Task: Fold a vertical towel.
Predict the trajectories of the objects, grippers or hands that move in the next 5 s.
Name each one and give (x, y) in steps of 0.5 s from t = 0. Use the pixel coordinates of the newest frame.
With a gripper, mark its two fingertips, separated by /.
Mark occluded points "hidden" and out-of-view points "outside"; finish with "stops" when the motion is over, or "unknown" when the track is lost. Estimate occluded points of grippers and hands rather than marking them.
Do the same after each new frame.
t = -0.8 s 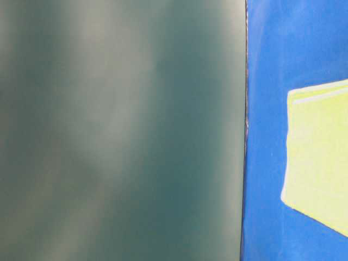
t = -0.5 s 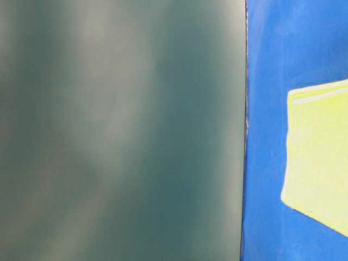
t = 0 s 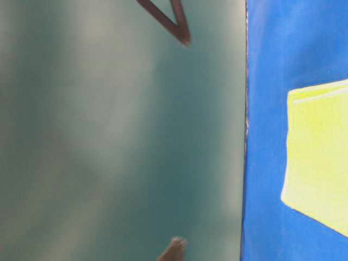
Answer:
yellow towel: (319, 153) (319, 153) (319, 153) (317, 156) (313, 156) (304, 153) (293, 149) (282, 146) (310, 141) (328, 142) (329, 146)
right gripper: (186, 46)/(189, 43) (265, 98)/(269, 95) (293, 102)/(299, 98) (291, 103)/(298, 98) (282, 102)/(286, 98) (260, 99)/(264, 96) (234, 95)/(238, 93) (207, 92)/(212, 89) (267, 77)/(272, 73) (320, 82)/(326, 78) (329, 81)/(345, 67)
left gripper: (176, 238)/(184, 240) (263, 196)/(270, 200) (294, 189)/(301, 193) (291, 187)/(296, 190) (285, 189)/(290, 193) (266, 188)/(272, 192) (244, 185)/(249, 189) (221, 182)/(226, 186) (293, 201)/(300, 206) (337, 212)/(343, 217) (346, 214)/(347, 233)

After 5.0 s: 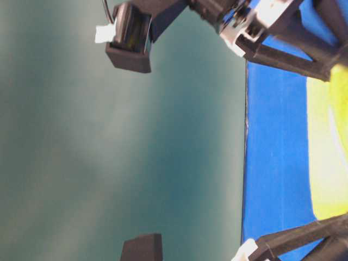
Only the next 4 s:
right gripper: (328, 80)/(346, 65) (240, 67)/(252, 45) (177, 58)/(185, 32) outside outside outside outside outside outside
left gripper: (346, 214)/(347, 235) (249, 237)/(257, 245) (181, 252)/(194, 252) outside outside outside outside outside outside

